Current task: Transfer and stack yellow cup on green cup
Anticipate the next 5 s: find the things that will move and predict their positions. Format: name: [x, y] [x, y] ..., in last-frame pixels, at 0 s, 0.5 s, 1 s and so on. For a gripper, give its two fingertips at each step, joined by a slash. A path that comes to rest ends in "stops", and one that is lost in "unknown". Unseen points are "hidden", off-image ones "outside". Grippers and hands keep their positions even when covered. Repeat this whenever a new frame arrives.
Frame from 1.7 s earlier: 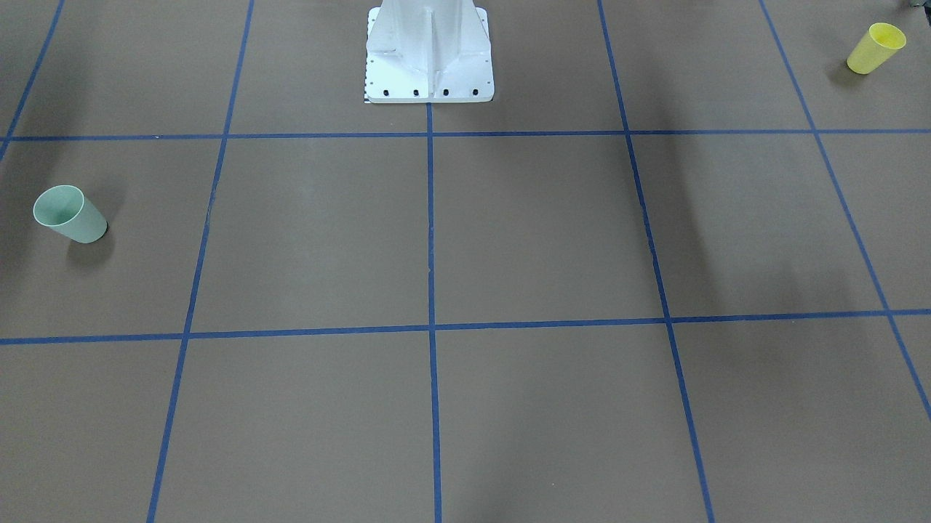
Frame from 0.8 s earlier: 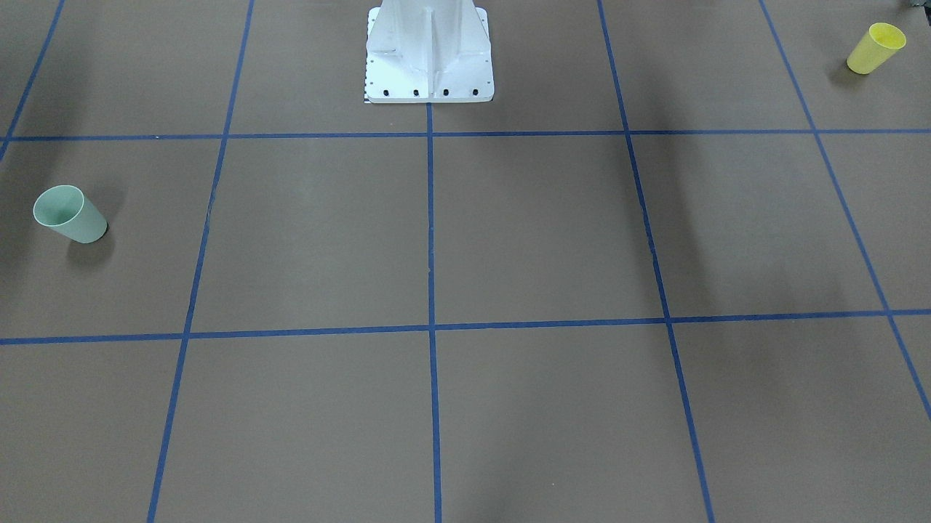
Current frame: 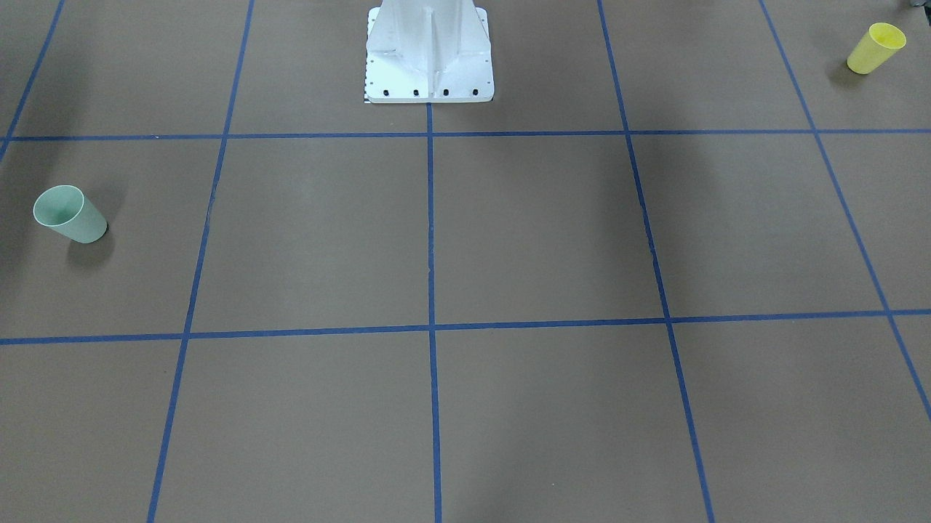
robot's left gripper: outside outside outside outside outside outside outside outside [909, 67]/outside [879, 54]/[916, 80] [864, 42]/[900, 63]

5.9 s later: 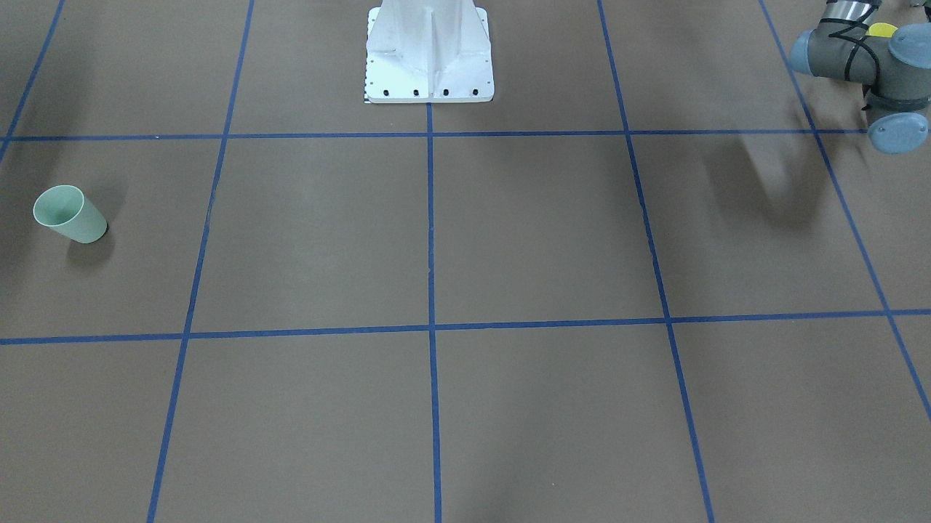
robot's left gripper: [860, 46]/[895, 65] [855, 45]/[890, 61] [855, 41]/[891, 55] [854, 41]/[890, 54] [856, 42]/[885, 53] [858, 42]/[884, 52] [882, 16]/[909, 29] outside outside outside outside

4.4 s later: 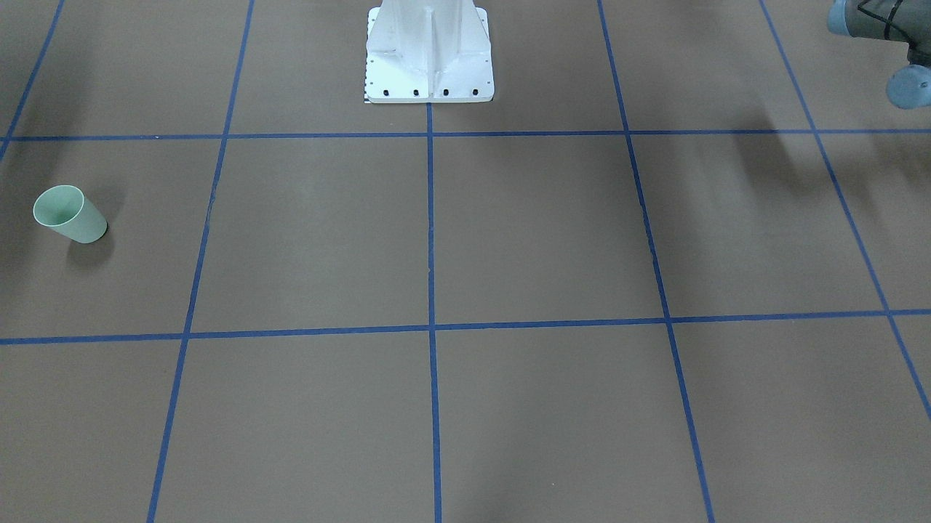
yellow cup: hidden hidden hidden hidden hidden hidden [841, 199] [751, 189] [661, 179] [587, 172] [552, 174]
robot's left gripper: outside outside outside outside outside outside/[922, 202] [844, 223]/[801, 197] [709, 207]/[684, 170] [647, 199]/[628, 159] [585, 199]/[570, 158] [542, 204]/[528, 165]
robot's right gripper: outside outside outside outside outside outside outside outside outside [92, 190]/[32, 227] [303, 174]/[244, 205]

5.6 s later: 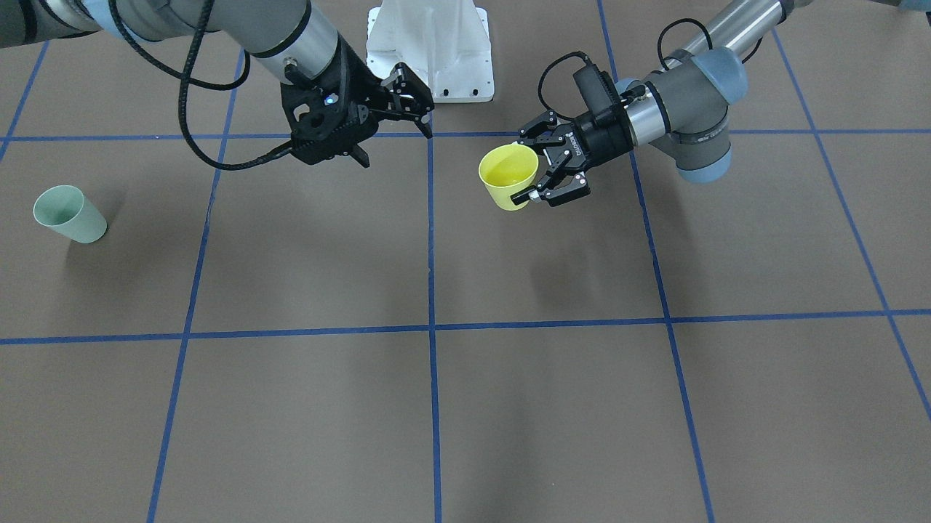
yellow cup: [508, 176] [491, 171] [474, 167] [474, 168] [474, 168] [474, 168] [474, 167] [474, 166] [463, 164] [426, 176] [343, 220]
robot's left gripper: [510, 202]/[497, 168] [486, 195]/[472, 163] [473, 190]/[459, 158] [473, 190]/[459, 158] [474, 190]/[460, 159] [475, 191]/[461, 159] [474, 191]/[460, 160] [477, 193]/[460, 156] [485, 198]/[465, 156] [491, 202]/[469, 160] [511, 222]/[479, 184]
robot's right gripper: [422, 140]/[363, 169] [478, 143]/[417, 167] [487, 157]/[428, 178] [475, 169]/[417, 188] [474, 169]/[418, 187] [470, 175]/[417, 192] [463, 180]/[434, 189] [453, 183]/[450, 184] [439, 179]/[436, 180] [400, 195]/[398, 196] [311, 248]/[308, 248]

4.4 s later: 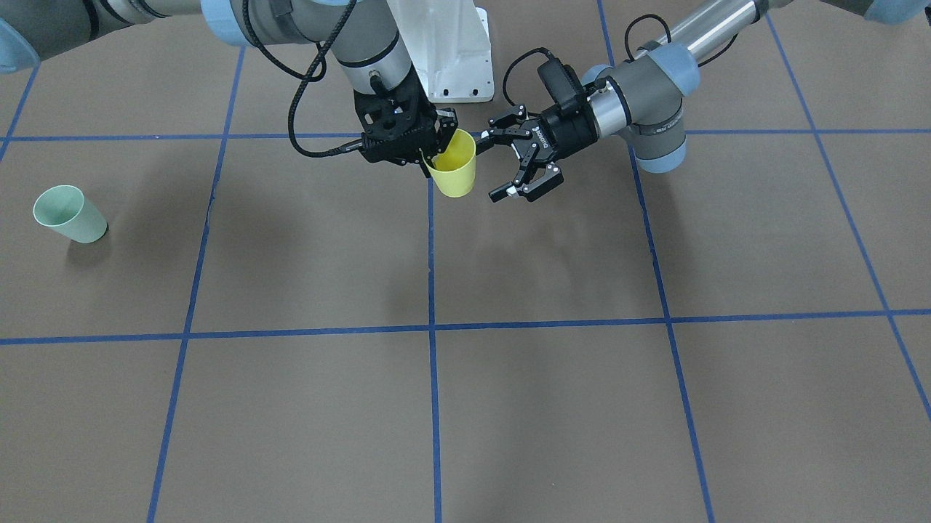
yellow cup: [451, 163] [367, 207] [285, 250] [250, 260] [205, 264] [143, 259] [72, 247] [33, 216] [9, 185] [25, 181] [31, 181]
robot's left gripper: [489, 200]/[468, 158] [503, 215]/[474, 175] [563, 260]/[523, 225] [686, 323]/[632, 293] [819, 338]/[752, 313] outside/[897, 267] outside outside outside outside outside
robot's right gripper: [415, 185]/[412, 185] [342, 234]/[339, 234] [256, 267]/[253, 267] [218, 279]/[215, 279] [184, 284]/[181, 285] [116, 280]/[112, 281] [38, 268]/[35, 269] outside outside outside [2, 195]/outside

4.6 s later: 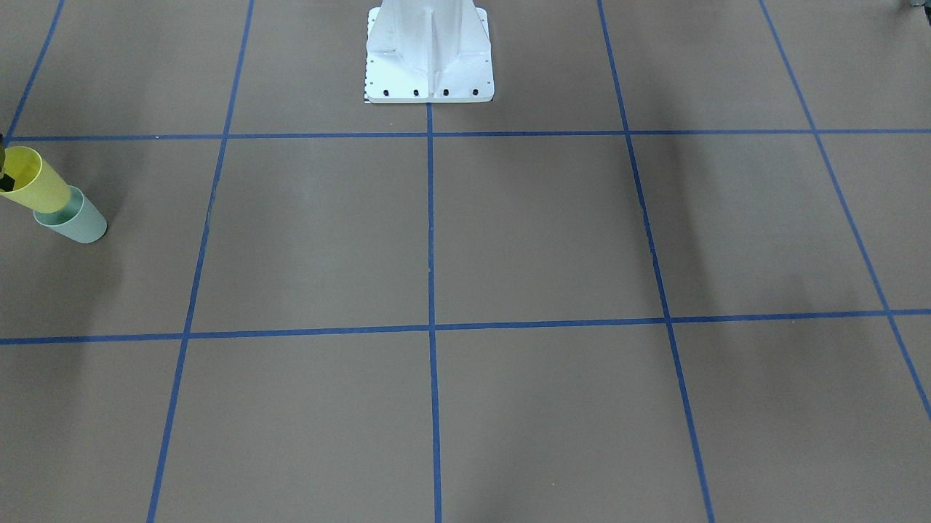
yellow cup: [29, 180] [32, 182] [35, 184] [43, 191] [57, 204] stops
robot's right gripper: outside [2, 195]/outside [1, 199]/outside [3, 202]/[0, 203] [13, 205]/outside [22, 206]/outside outside outside outside stops

